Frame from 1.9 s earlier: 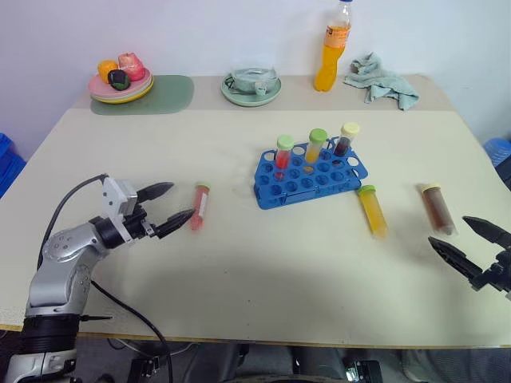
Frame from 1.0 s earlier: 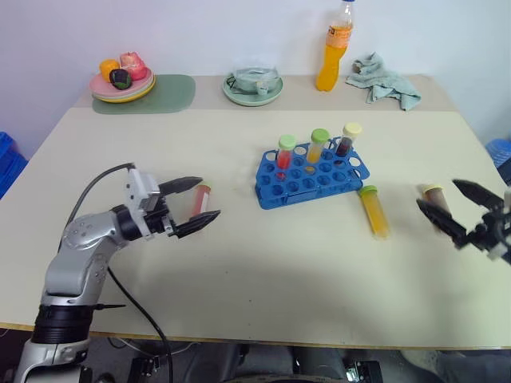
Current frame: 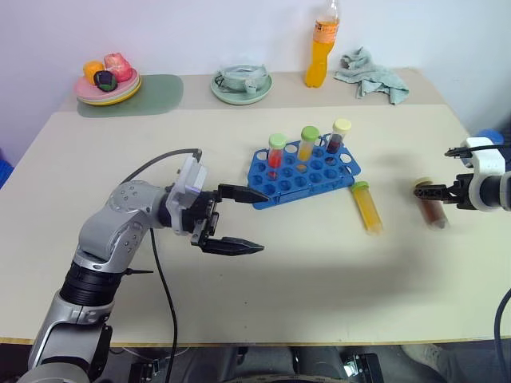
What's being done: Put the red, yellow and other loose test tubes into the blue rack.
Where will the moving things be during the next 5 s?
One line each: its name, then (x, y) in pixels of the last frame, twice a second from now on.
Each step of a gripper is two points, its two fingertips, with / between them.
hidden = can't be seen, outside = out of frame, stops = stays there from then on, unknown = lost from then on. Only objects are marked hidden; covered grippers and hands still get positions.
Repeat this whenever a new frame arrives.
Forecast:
brown liquid test tube: (431, 203) (429, 202) (423, 193) (356, 162) (337, 147) (342, 144) (351, 148) (350, 149) (347, 156) stops
left gripper: (269, 199)/(264, 248) (273, 198)/(269, 246) (272, 197)/(271, 245) (260, 180)/(267, 223) (252, 173)/(263, 213) (244, 171)/(258, 211) (244, 171)/(258, 211) (244, 170)/(258, 209) (246, 169)/(261, 208) (250, 171)/(265, 210) (252, 173)/(266, 211)
right gripper: (414, 192)/(438, 190) (404, 192)/(422, 187) (403, 188)/(418, 179) (344, 154)/(362, 146) (328, 136)/(347, 132) (335, 132)/(354, 130) (344, 137)/(364, 136) (341, 139)/(361, 137) (341, 141)/(371, 129) (353, 164)/(386, 151) (350, 187)/(378, 180)

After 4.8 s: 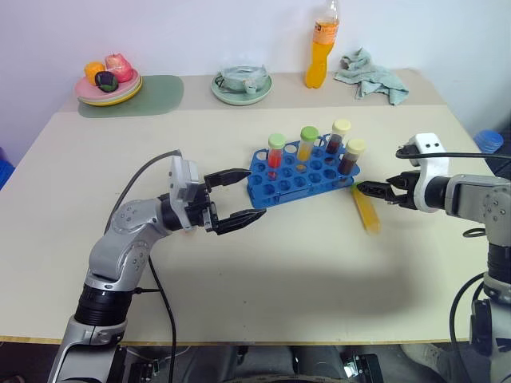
yellow liquid test tube: (366, 207) (354, 202) (341, 197) (319, 167) (316, 154) (313, 145) (312, 150) (315, 154) (317, 157) (317, 165) (317, 172)
left gripper: (252, 172)/(267, 211) (251, 174)/(266, 212) (249, 176)/(266, 213) (248, 176)/(263, 211) (236, 171)/(255, 203) (225, 165)/(246, 195) (214, 164)/(237, 192) (213, 165)/(237, 193) (213, 165)/(236, 194) (211, 166)/(235, 193) (209, 164)/(232, 187)
right gripper: (357, 187)/(386, 180) (341, 186)/(365, 179) (324, 186)/(345, 177) (304, 156)/(324, 146) (305, 138)/(327, 134) (305, 125)/(329, 126) (305, 132)/(328, 133) (307, 137)/(330, 137) (310, 141)/(331, 141) (304, 150)/(327, 144) (300, 156)/(326, 137)

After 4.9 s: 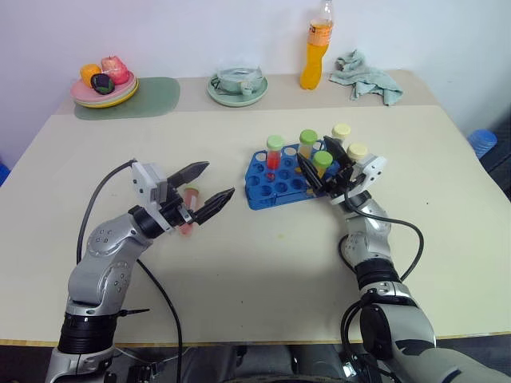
red liquid test tube: (188, 210) (190, 209) (192, 207) (194, 207) (192, 207) (195, 207) (199, 207) (188, 202) (223, 156) (267, 147) (287, 154)
left gripper: (209, 163)/(235, 188) (211, 166)/(222, 181) (212, 170)/(209, 173) (210, 170)/(202, 166) (205, 187)/(195, 179) (212, 203)/(195, 196) (213, 196)/(197, 197) (197, 195)/(188, 192) (226, 150)/(227, 153) (265, 138)/(274, 147) (284, 145)/(293, 155)
right gripper: (297, 153)/(324, 136) (309, 169)/(332, 143) (322, 184)/(339, 150) (326, 191)/(343, 153) (327, 193)/(344, 156) (324, 193)/(342, 157) (324, 196)/(342, 160) (324, 198)/(342, 162) (327, 200)/(349, 168) (341, 213)/(370, 185) (359, 229)/(392, 203)

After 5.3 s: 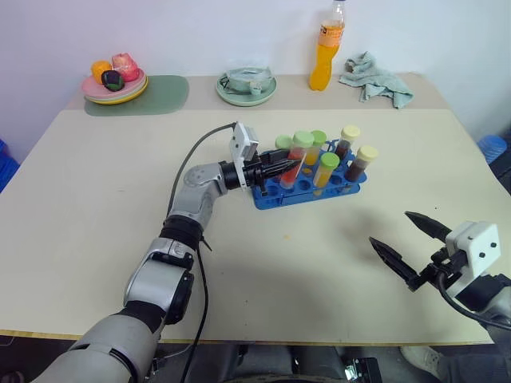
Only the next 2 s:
red liquid test tube: (295, 160) (297, 164) (289, 178) stops
left gripper: (293, 150)/(302, 160) (294, 156)/(302, 166) (287, 159)/(301, 186) (245, 160)/(266, 187) (194, 194)/(217, 219)
right gripper: (369, 237)/(405, 212) (370, 235)/(406, 210) (366, 228)/(402, 202) (363, 221)/(394, 196) (370, 212)/(400, 189)

